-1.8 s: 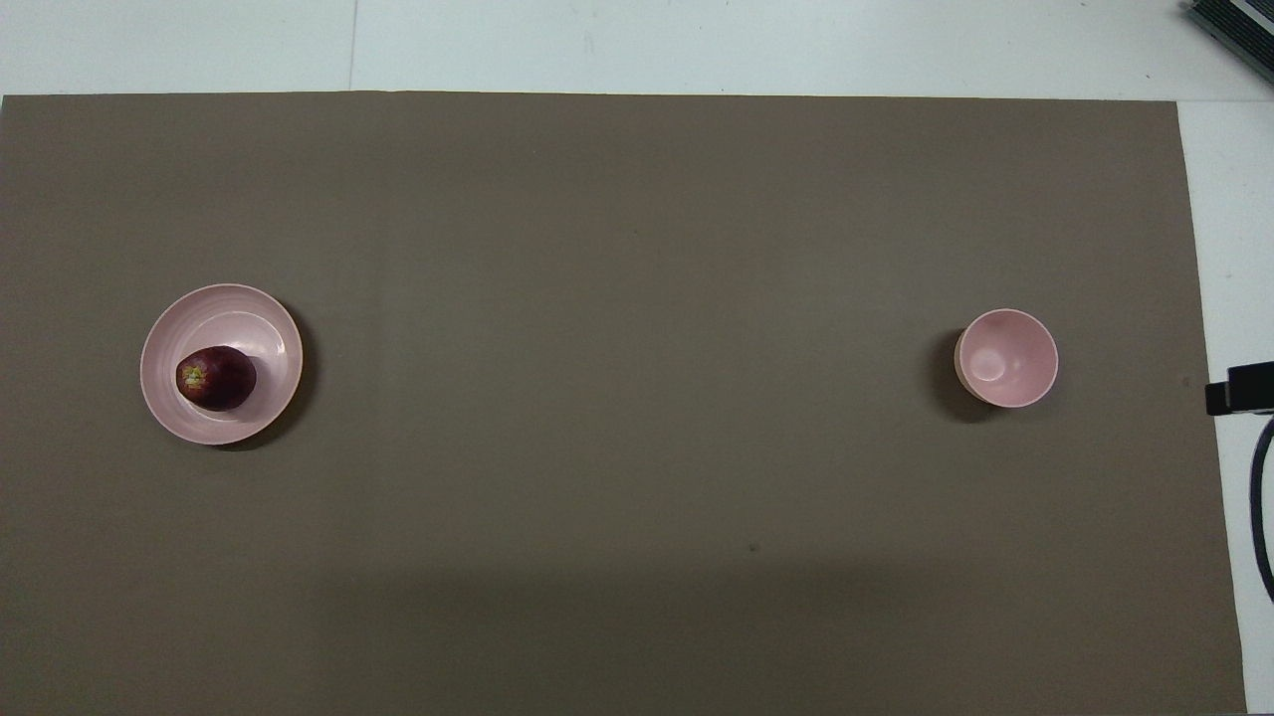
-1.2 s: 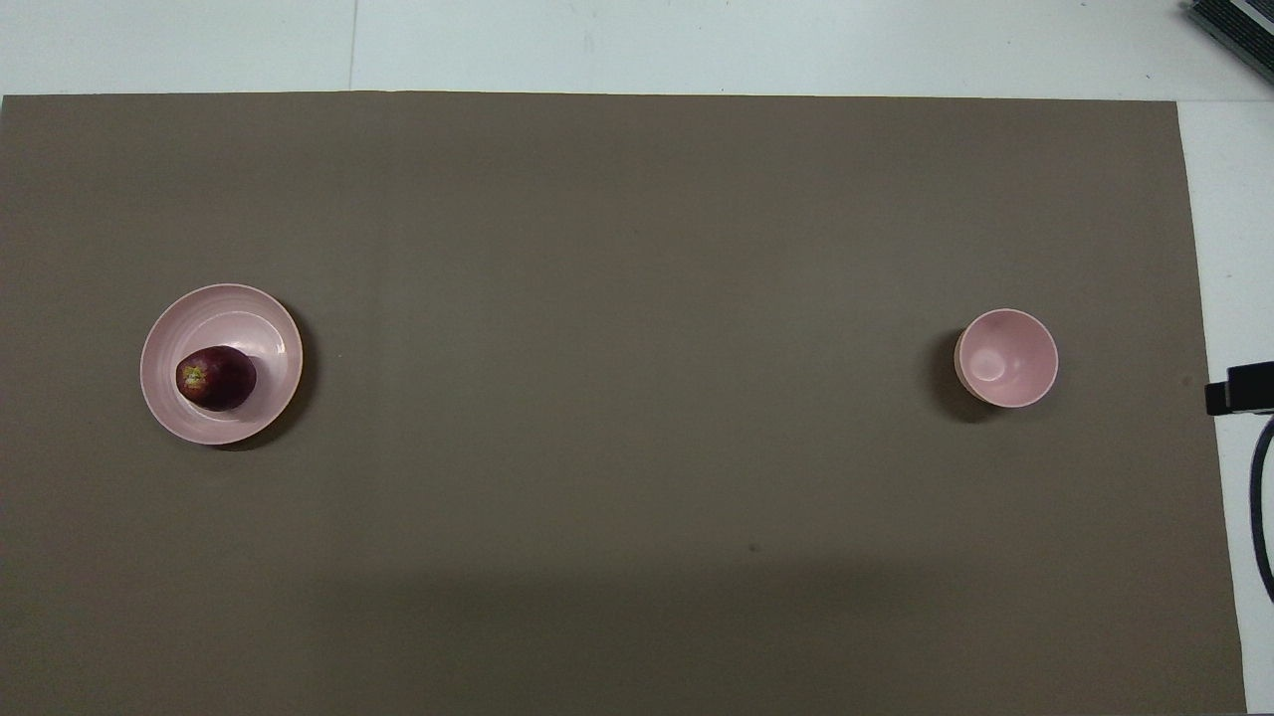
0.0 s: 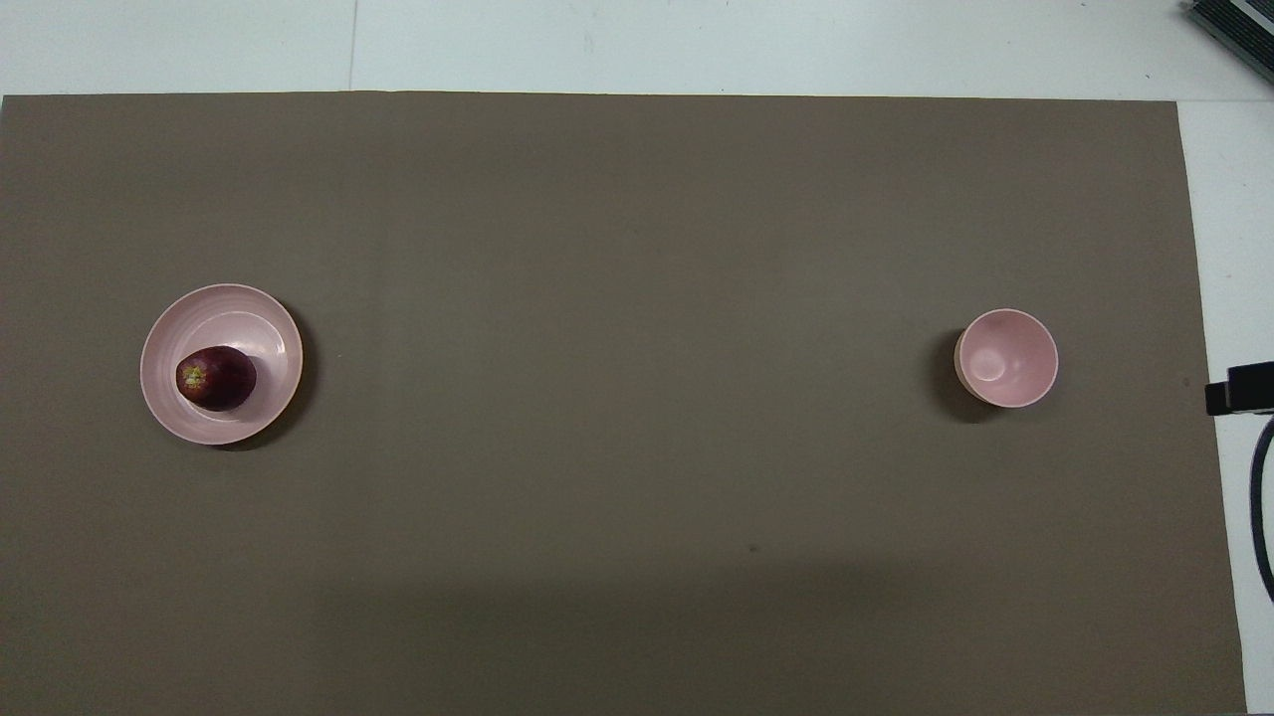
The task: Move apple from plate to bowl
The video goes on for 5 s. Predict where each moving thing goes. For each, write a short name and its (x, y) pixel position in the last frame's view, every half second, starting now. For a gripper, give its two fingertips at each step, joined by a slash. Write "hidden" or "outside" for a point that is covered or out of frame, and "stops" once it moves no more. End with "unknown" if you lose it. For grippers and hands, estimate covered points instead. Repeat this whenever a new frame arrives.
dark red apple: (215, 378) (215, 378) (215, 378) (215, 378) (215, 378) (215, 378) (213, 376) (262, 334) (406, 328) (618, 326) (688, 328)
robot's left gripper: outside (47, 347)/outside (146, 332)/(48, 321) (208, 351)/(125, 342) (232, 356)/(157, 351) (237, 369)/(169, 366) (226, 350)/(168, 347) (321, 311)/(262, 306) (521, 315)/(469, 320) (678, 309)/(625, 322) (726, 318)/(671, 331)
robot's right gripper: outside/(1218, 400) outside/(1218, 400) outside/(1218, 400) outside/(1218, 400) outside/(1218, 401) outside/(1183, 393) (1190, 371)/(1092, 344) (1052, 378)/(977, 317) (926, 379)/(877, 291) (840, 357)/(803, 266) (786, 352)/(753, 260)

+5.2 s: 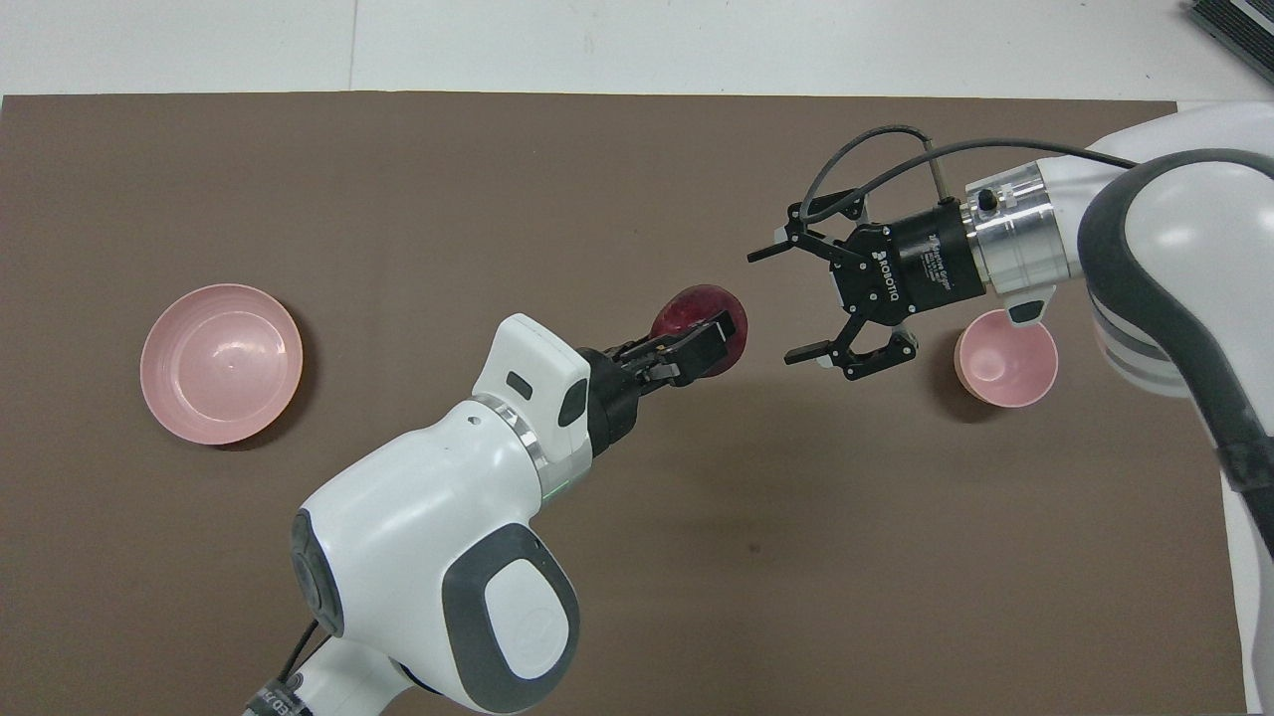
dark red apple: (701, 330) (721, 318) (721, 316) (726, 316) (773, 311) (825, 326) (1006, 318) (1039, 330) (1039, 352) (1025, 354) (1020, 354)
robot's left gripper: (742, 320)/(686, 333) (745, 305)/(690, 320) (745, 302)/(690, 317) (751, 305)/(693, 320) (753, 305)/(683, 324) (686, 282)/(625, 309) (548, 249)/(494, 276) (451, 301)/(383, 299) (282, 319)/(191, 299) (92, 342)/outside outside
robot's right gripper: (771, 357)/(737, 266) (757, 358)/(721, 268) (747, 345)/(721, 270) (754, 345)/(725, 271) (812, 333)/(778, 269) (897, 334)/(846, 290) (1039, 301)/(972, 281) (1078, 303)/(1009, 300) (1073, 329)/(1009, 330) (1056, 329)/(995, 330) (1047, 330)/(986, 330)

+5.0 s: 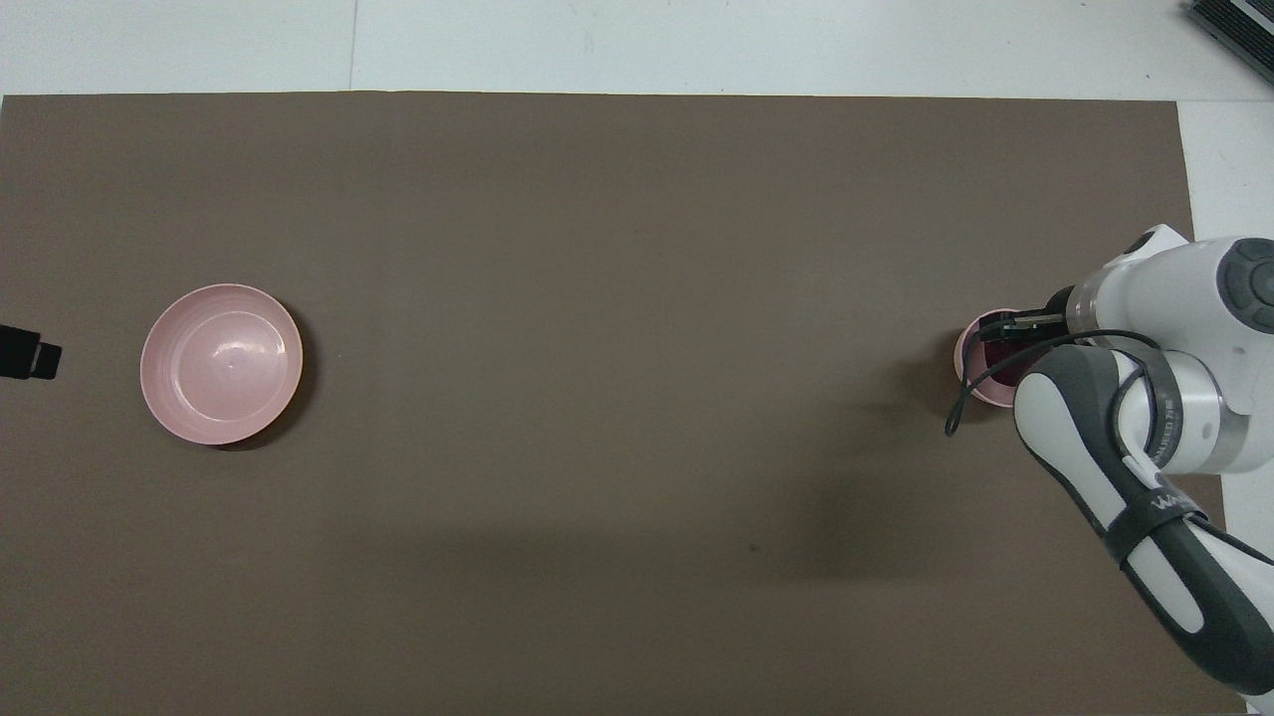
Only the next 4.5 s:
robot's right gripper: (1048, 331)/(987, 331) (1035, 328)/(975, 328) (1031, 327)/(972, 327) (1033, 326)/(975, 326) (1066, 324)/(990, 323) (1075, 310)/(997, 308) (1127, 304)/(1035, 305) outside/(1169, 333) outside/(1227, 354) outside/(1212, 398)

